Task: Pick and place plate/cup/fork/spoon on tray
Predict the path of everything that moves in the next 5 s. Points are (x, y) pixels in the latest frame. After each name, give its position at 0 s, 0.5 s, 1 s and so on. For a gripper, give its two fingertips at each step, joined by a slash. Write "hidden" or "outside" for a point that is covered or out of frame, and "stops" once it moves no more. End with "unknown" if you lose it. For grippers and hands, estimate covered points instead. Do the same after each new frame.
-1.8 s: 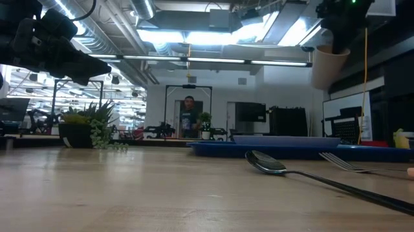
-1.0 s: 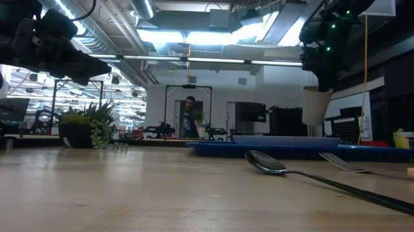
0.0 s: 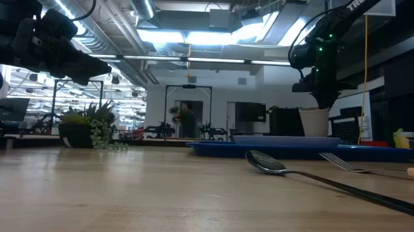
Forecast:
robot's right gripper: (325, 123)/(325, 123) (326, 129)/(326, 129) (325, 128)/(326, 128) (326, 125)/(327, 125) (325, 126)/(326, 126) (324, 126)/(325, 126) (321, 126)/(322, 126) (325, 130)/(327, 130) (322, 130)/(326, 130) (316, 112)/(320, 112) (303, 68)/(307, 72)

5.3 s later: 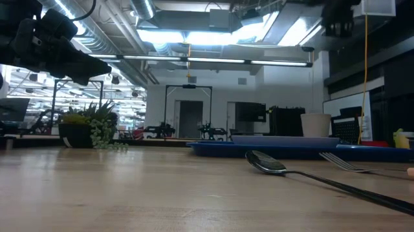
fork with peach handle: (382, 169) (382, 169) (382, 169) (382, 169) (382, 169) (382, 169) (380, 169) (377, 169) (364, 150) (309, 50) (254, 29)
robot's right gripper: (320, 25)/(321, 34) outside outside/(322, 10) (345, 41)/(343, 50) (346, 67)/(348, 74) (388, 134)/(393, 137) (410, 169)/outside outside outside (306, 41)/(308, 42) (253, 23)/(256, 24)

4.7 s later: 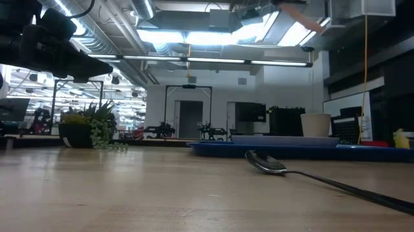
fork with peach handle: (287, 10) (232, 43) (217, 110) (211, 133) (208, 137) (206, 136) (206, 137) (208, 146) hidden hidden hidden
robot's right gripper: (275, 11)/(277, 11) (229, 46)/(231, 46) (211, 111)/(214, 111) (199, 138)/(203, 139) (196, 138)/(201, 139) (194, 137)/(200, 139) (196, 138)/(202, 140) (200, 139)/(208, 141) (194, 113)/(202, 116) (224, 83)/(235, 86) (249, 140)/(266, 146)

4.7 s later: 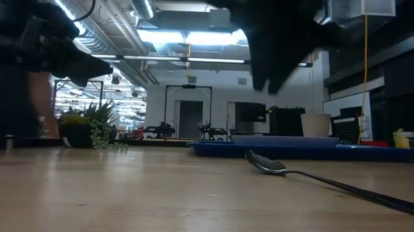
metal spoon: (329, 182) (330, 181) (331, 180) (304, 163) (256, 137) (219, 118) (219, 128) (220, 138) (221, 144) (221, 146) hidden
robot's right gripper: (245, 91)/(258, 95) (263, 155)/(282, 160) (273, 183)/(290, 185) (269, 180)/(271, 180) (223, 112)/(223, 112) (212, 120)/(212, 120) (214, 140)/(215, 140) (216, 145)/(217, 145) (215, 145)/(218, 146) (214, 144)/(218, 145) (191, 81)/(195, 83)

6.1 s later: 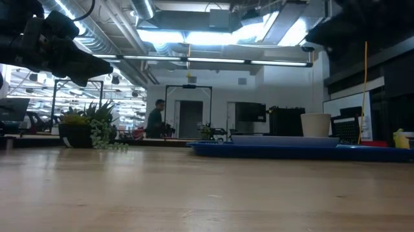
robot's right gripper: (302, 37)/(300, 41) (338, 38)/(334, 42) (342, 46)/(338, 49) (358, 49)/(351, 52) (349, 60)/(343, 63) stops

